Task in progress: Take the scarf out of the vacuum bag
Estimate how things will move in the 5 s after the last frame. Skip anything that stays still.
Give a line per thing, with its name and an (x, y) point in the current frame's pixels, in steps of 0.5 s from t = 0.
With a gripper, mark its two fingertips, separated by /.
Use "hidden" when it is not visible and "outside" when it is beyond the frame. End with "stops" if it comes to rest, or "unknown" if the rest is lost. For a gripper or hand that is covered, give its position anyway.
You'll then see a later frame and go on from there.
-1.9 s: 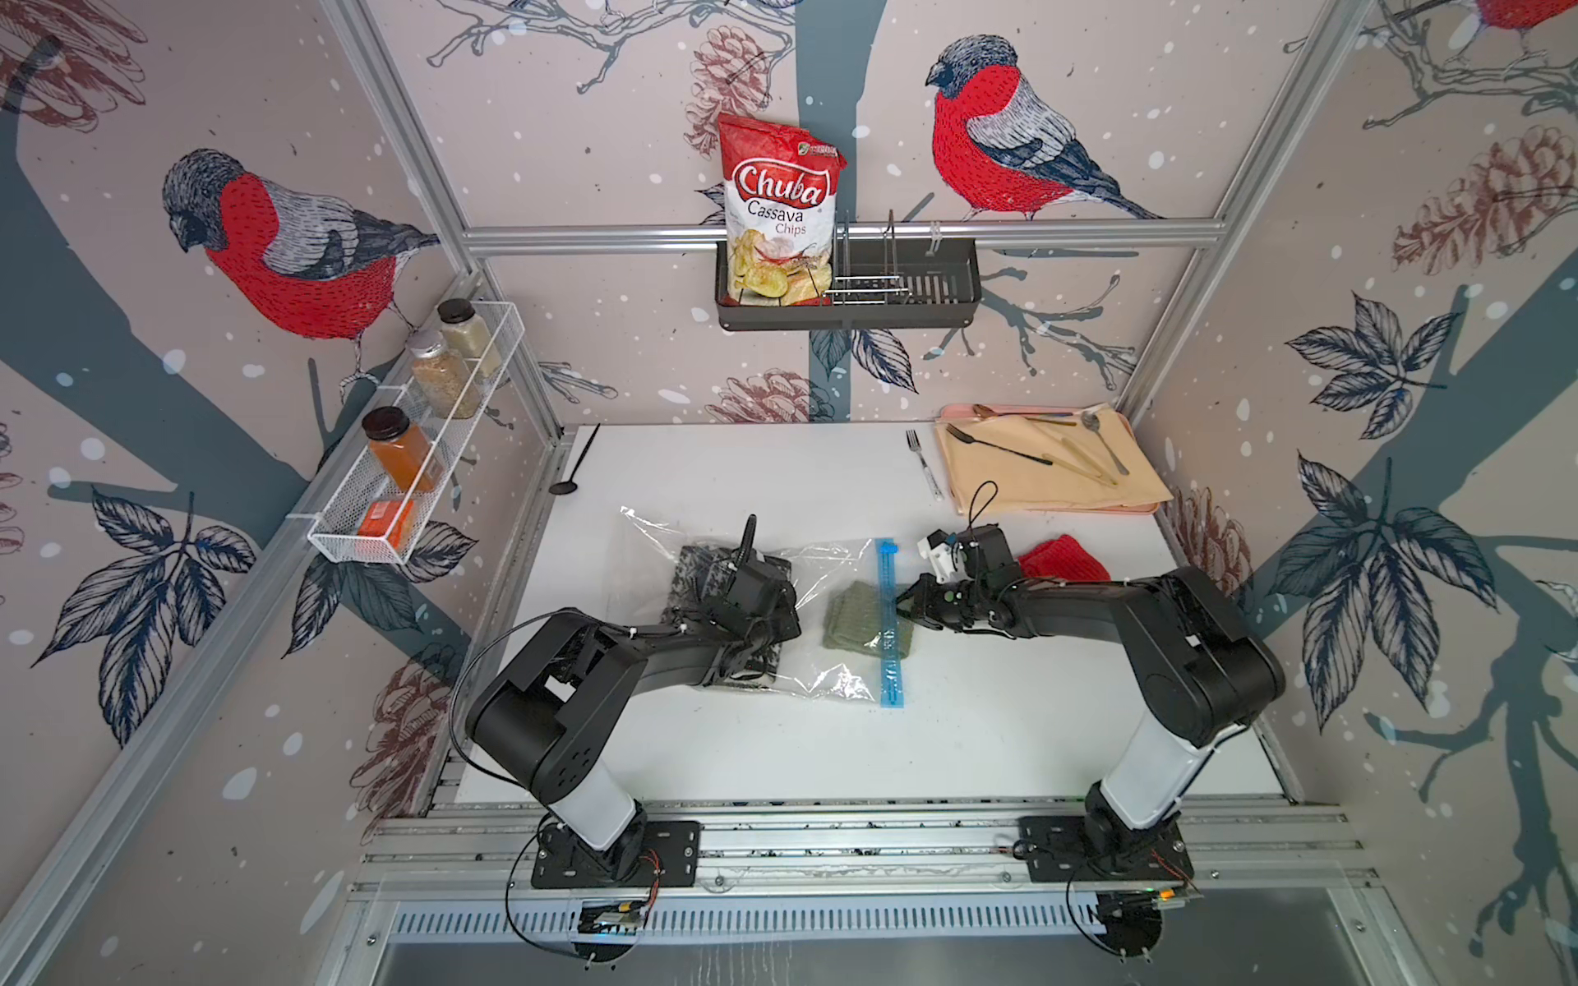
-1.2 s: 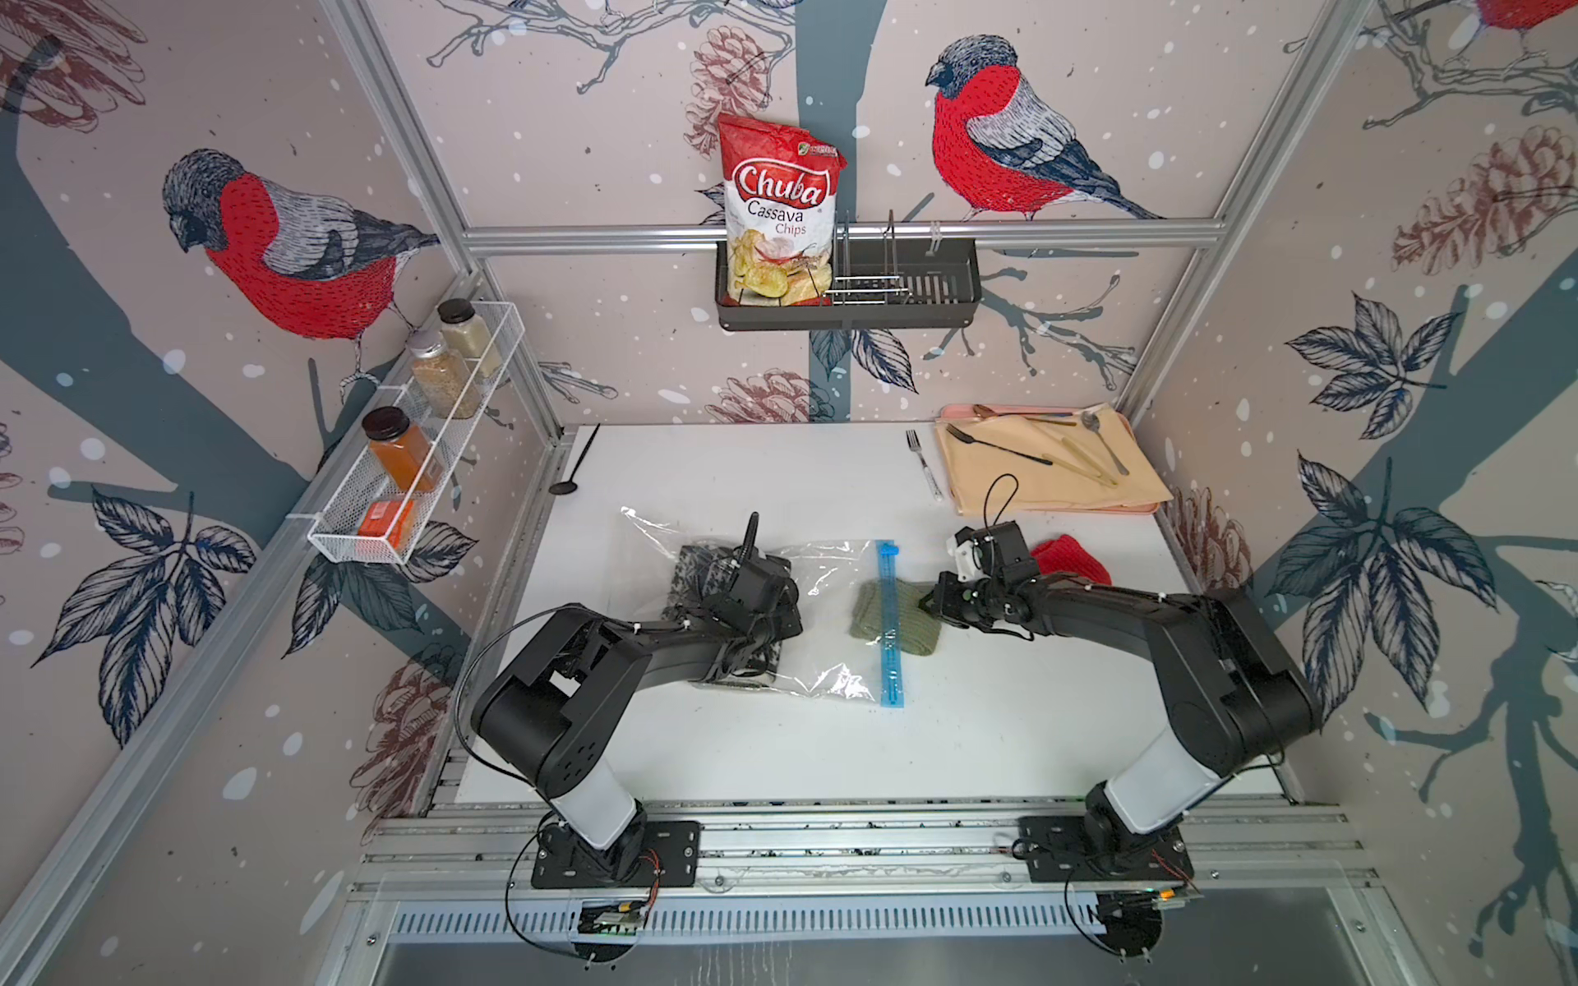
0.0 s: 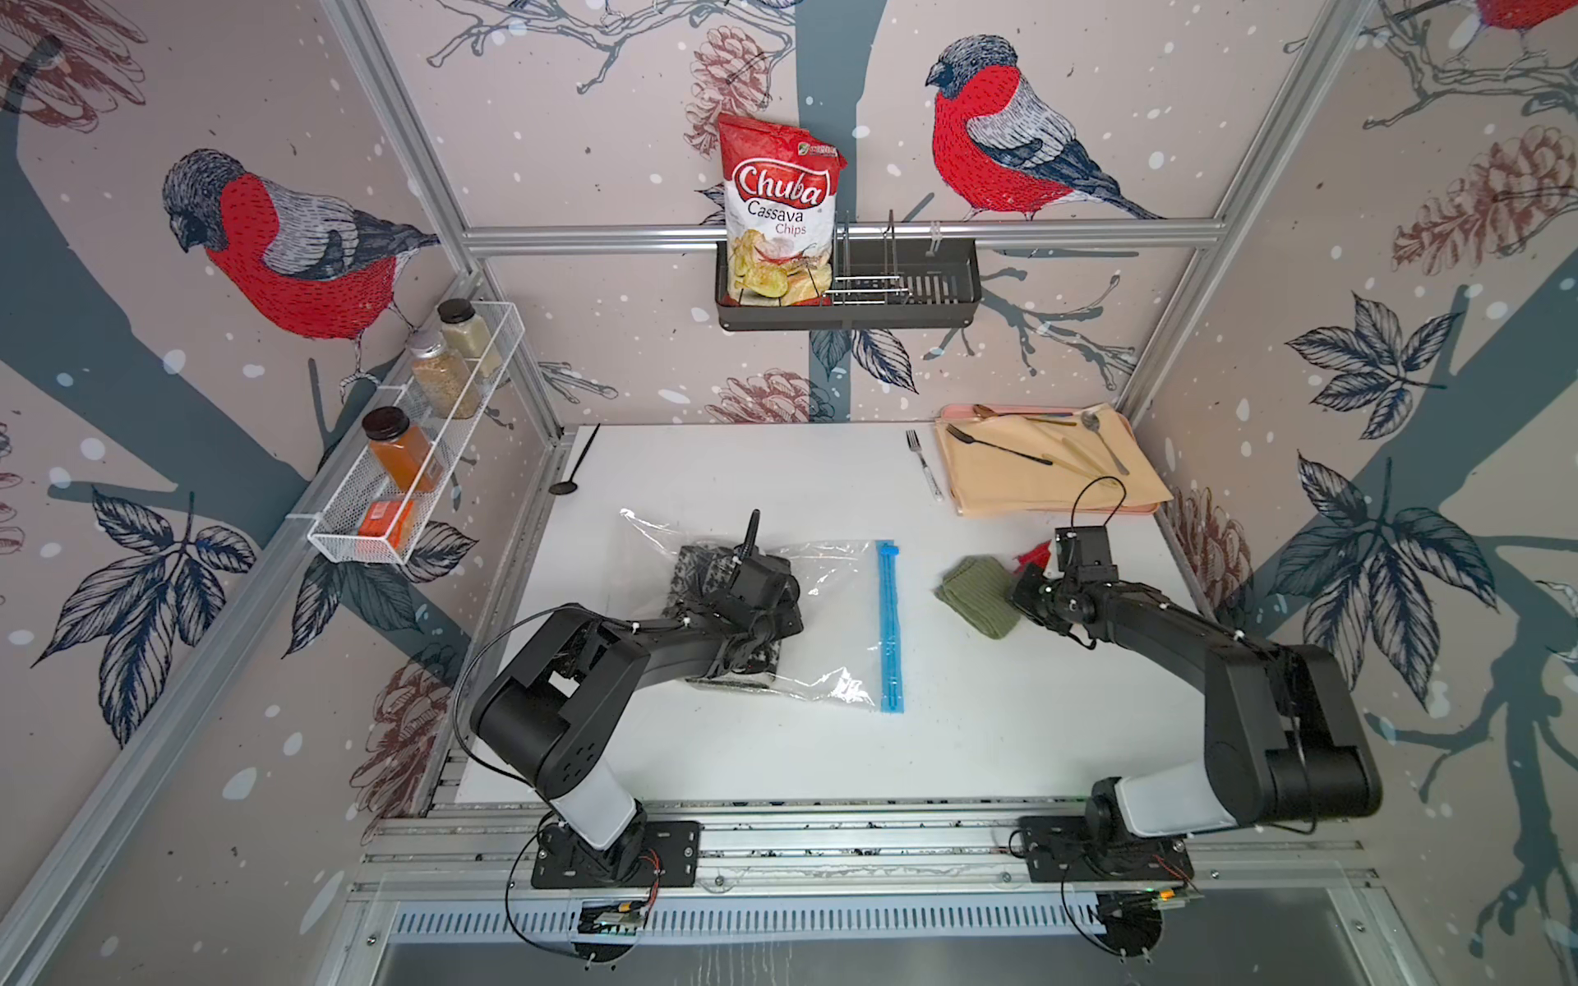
olive green folded cloth: (981, 594) (1011, 592) (1021, 582) stops
robot's left gripper: (788, 610)/(789, 609) (788, 609)/(789, 609) (792, 610)/(793, 610) (793, 609)/(794, 609) (795, 605)/(796, 605) (793, 591)/(794, 591) (694, 552)/(733, 529) (592, 588)/(632, 549) (599, 630)/(638, 590) (624, 630)/(657, 592) (654, 609)/(662, 599)
robot's right gripper: (1012, 594)/(1014, 596) (1042, 596)/(1044, 598) (1050, 587)/(1052, 589) (1030, 573)/(1056, 602) (997, 569)/(1041, 597) (906, 596)/(928, 606) (883, 616)/(900, 623) (890, 608)/(892, 609) (912, 591)/(913, 591) stops

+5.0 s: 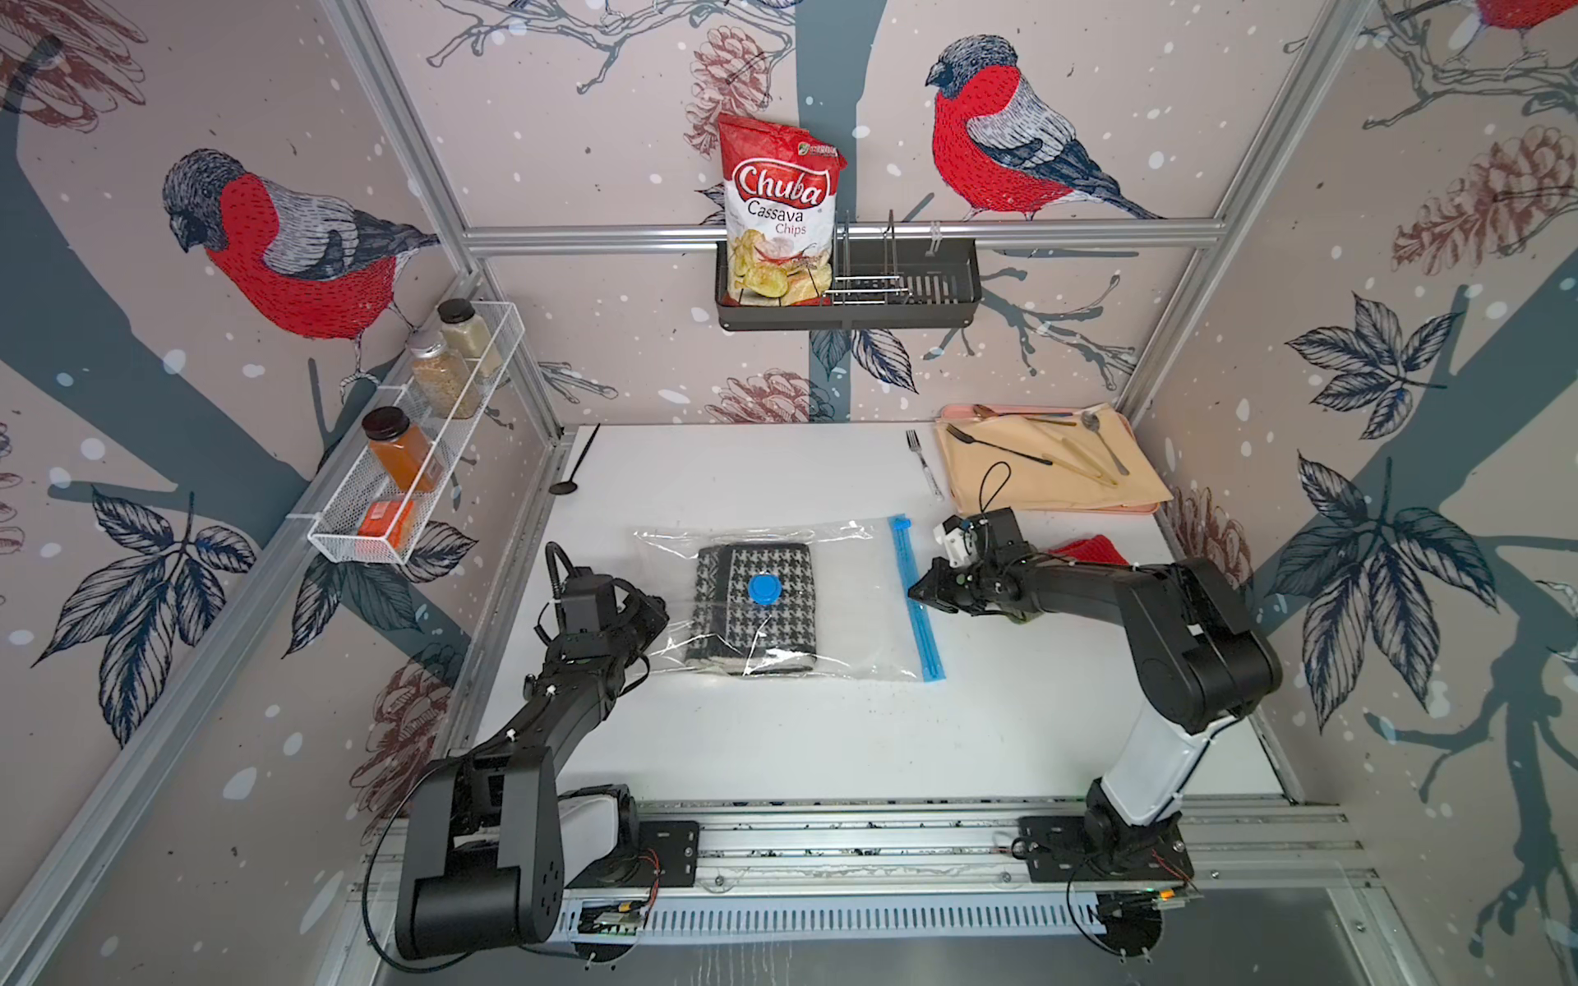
clear vacuum bag with blue zipper: (777, 601) (767, 594) (772, 579) (802, 555) (826, 534) (826, 531) (813, 534) (790, 558) (776, 577) (768, 582) (764, 585)
black and white houndstooth scarf: (752, 606) (740, 601) (752, 584) (784, 560) (825, 550) (840, 553) (838, 557) (817, 568) (805, 580) stops
robot's left gripper: (656, 606)/(661, 600) (653, 588)/(653, 587) (681, 548)/(681, 548) (743, 505)/(743, 505) (806, 456)/(807, 456) (779, 435)/(779, 435) (769, 434)/(769, 434) (717, 465)/(718, 465) (689, 516)/(689, 516) (682, 548)/(683, 548) (661, 567)/(681, 559)
robot's right gripper: (909, 593)/(909, 594) (897, 592)/(898, 593) (890, 588)/(891, 589) (886, 586)/(886, 586) stops

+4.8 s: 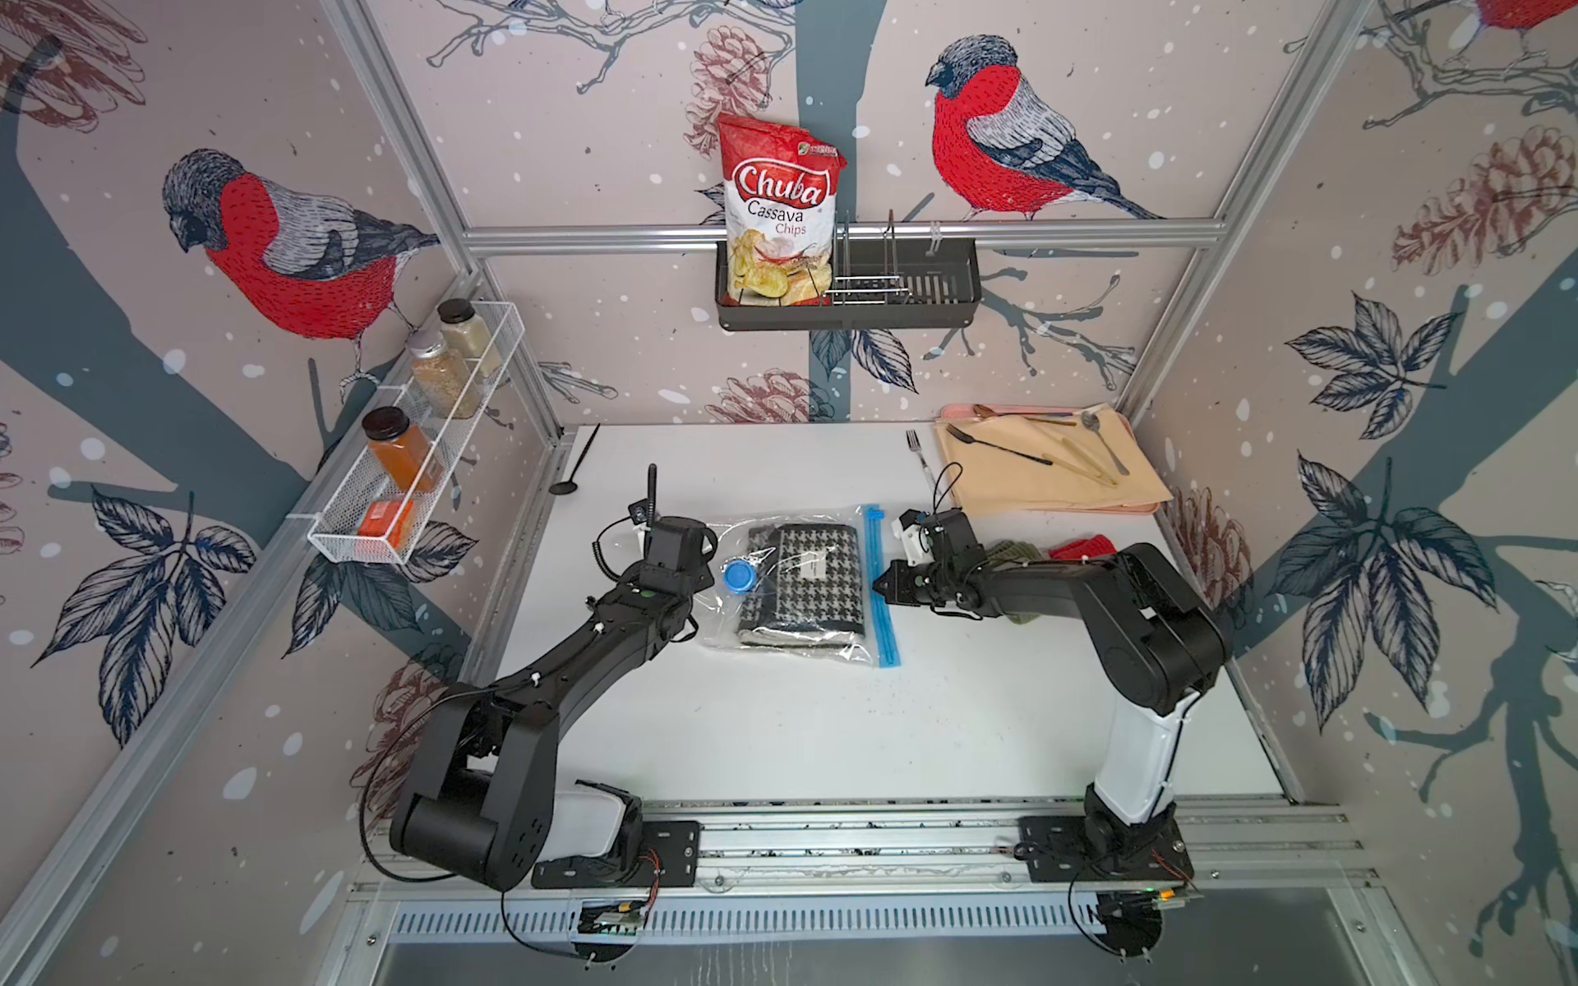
robot's left gripper: (675, 559)/(676, 558) (637, 567)/(675, 548) (635, 544)/(675, 522) (687, 562)/(723, 545) (723, 567)/(752, 554) (722, 580)/(743, 570) (722, 588)/(749, 575) (723, 591)/(748, 579) stops

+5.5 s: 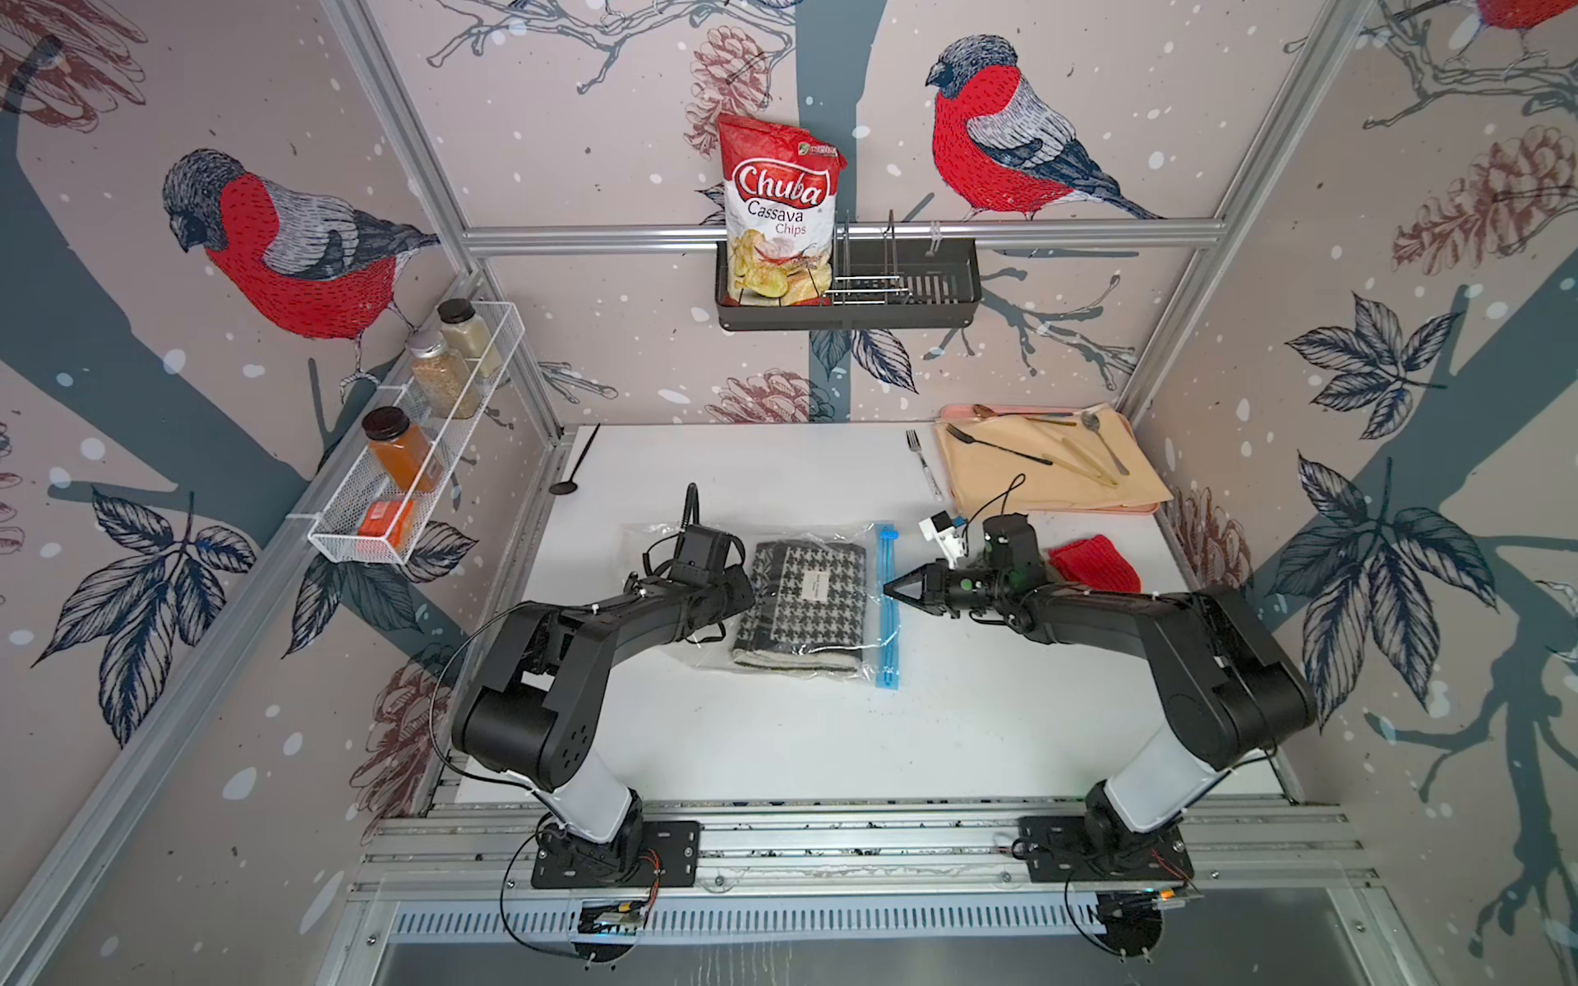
robot's right gripper: (885, 589)/(885, 589) (892, 582)/(898, 589) (918, 589)/(919, 589) (894, 613)/(895, 613) (874, 609)/(875, 610) (874, 588)/(875, 588) (869, 607)/(875, 609) (849, 600)/(868, 612) (839, 597)/(853, 609) (823, 600)/(834, 611) (820, 606)/(823, 609)

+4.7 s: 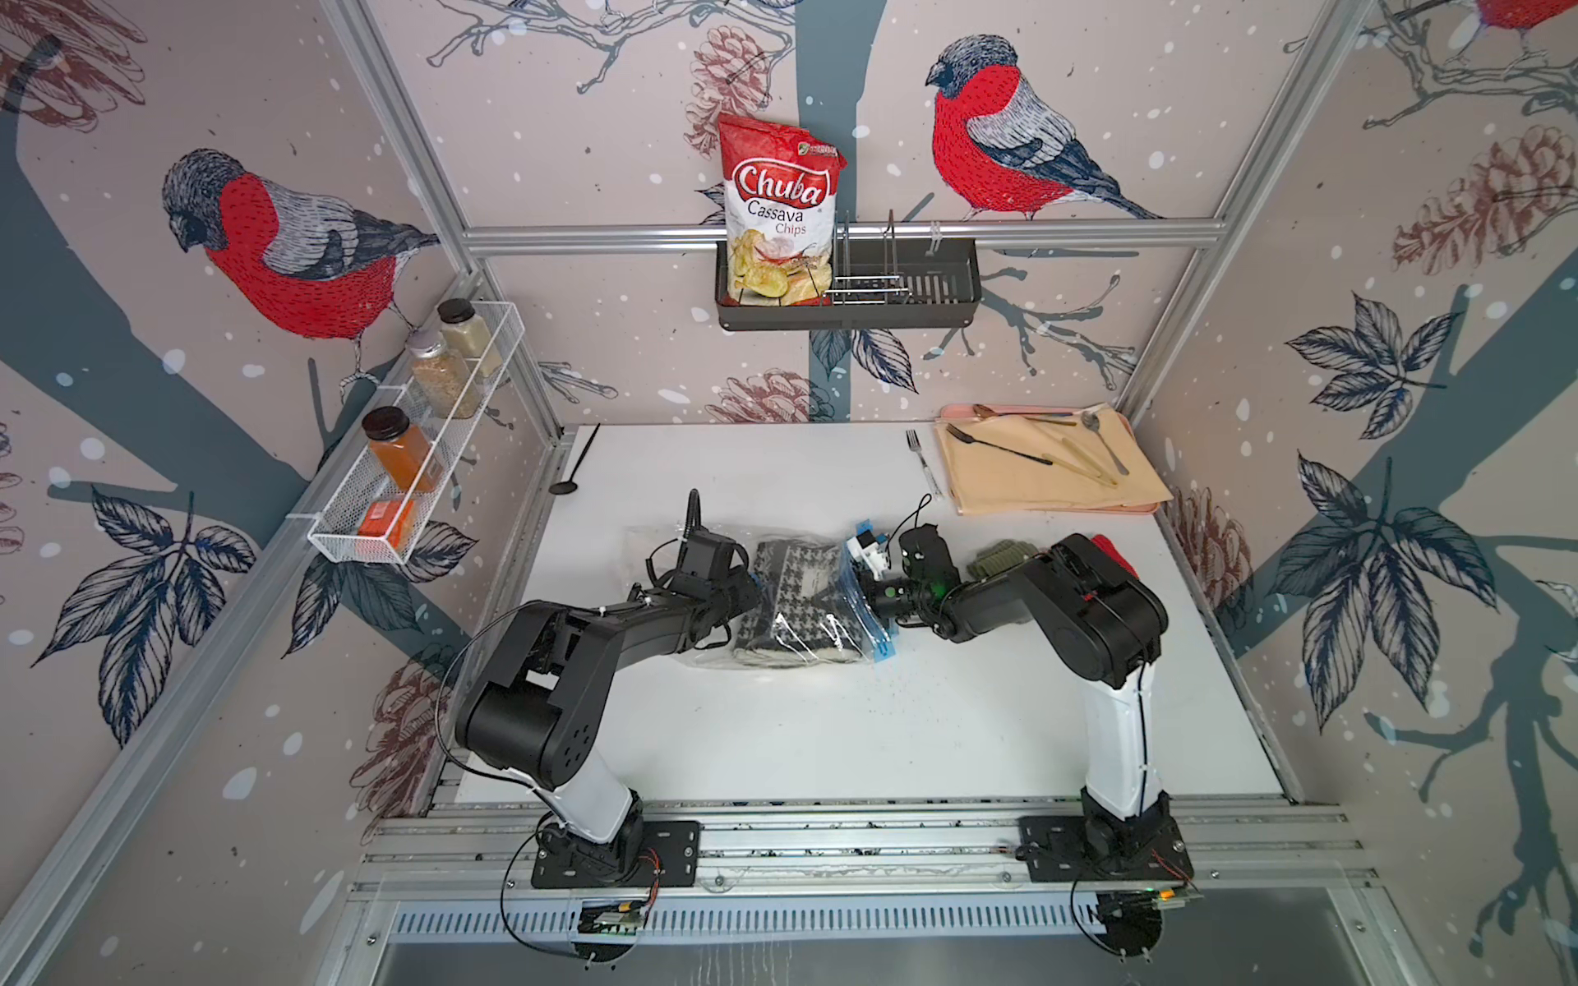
black and white houndstooth scarf: (799, 604) (816, 604) (828, 599) stops
robot's right gripper: (812, 602)/(823, 612) (834, 605)/(836, 606) (850, 604)/(852, 606) stops

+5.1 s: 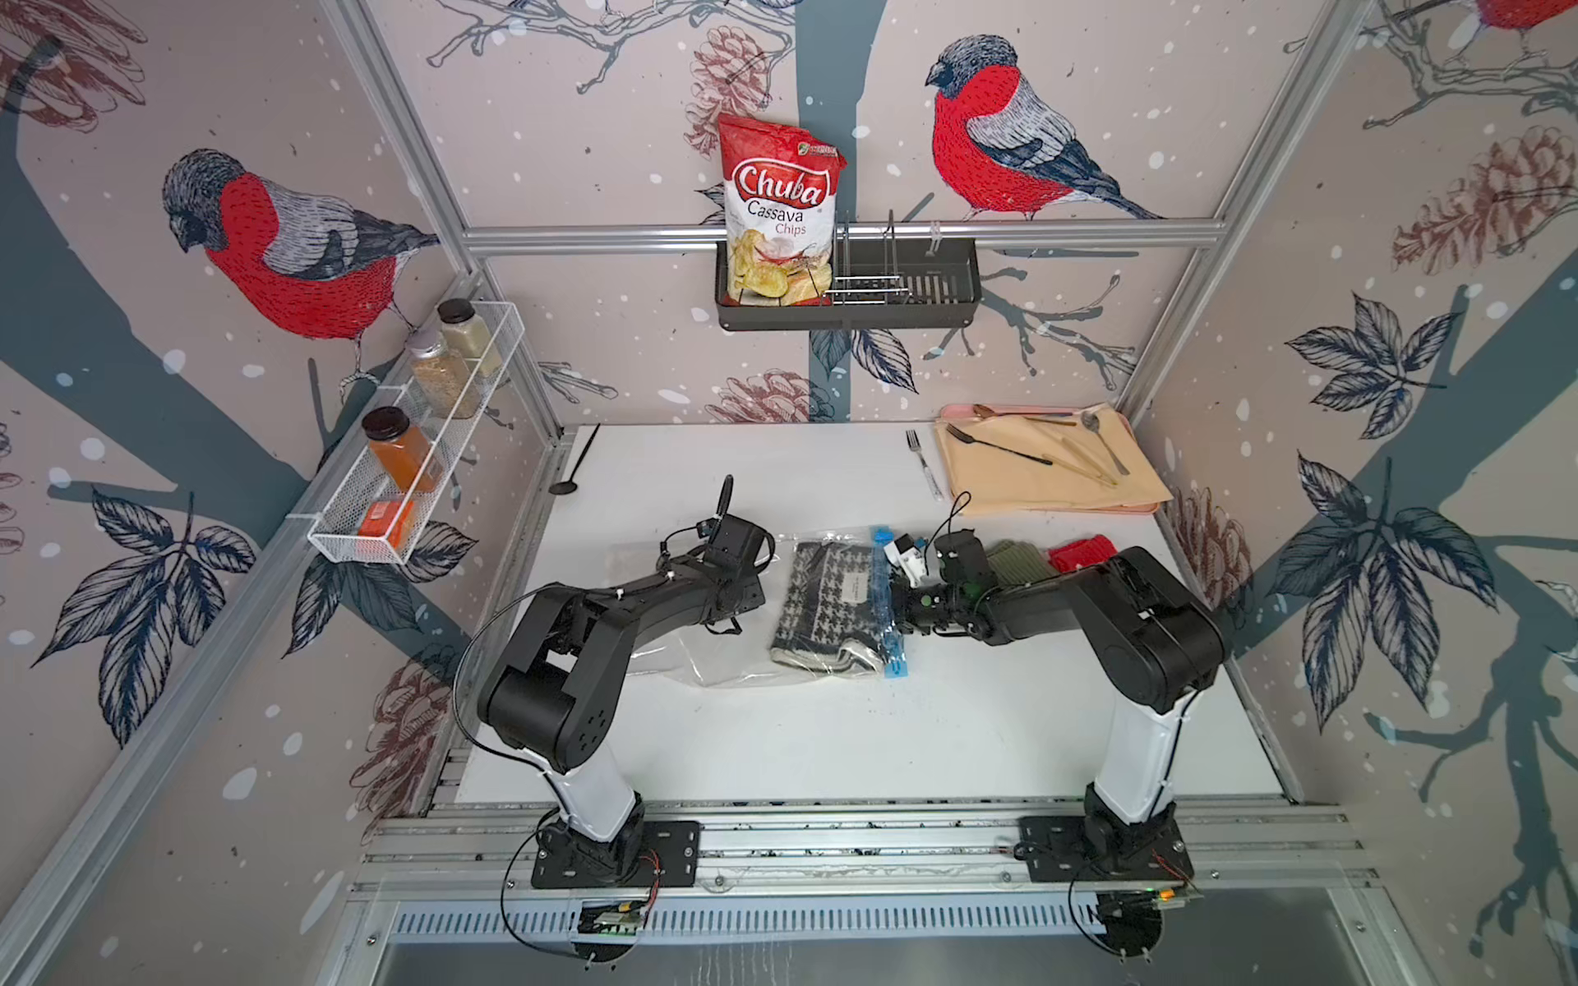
robot's left gripper: (725, 598)/(743, 592) (722, 600)/(741, 594) (718, 603)/(737, 596) (714, 602)/(733, 595) (711, 604)/(730, 597) (711, 604)/(730, 596) (709, 604)/(728, 596) (703, 603)/(722, 594) stops

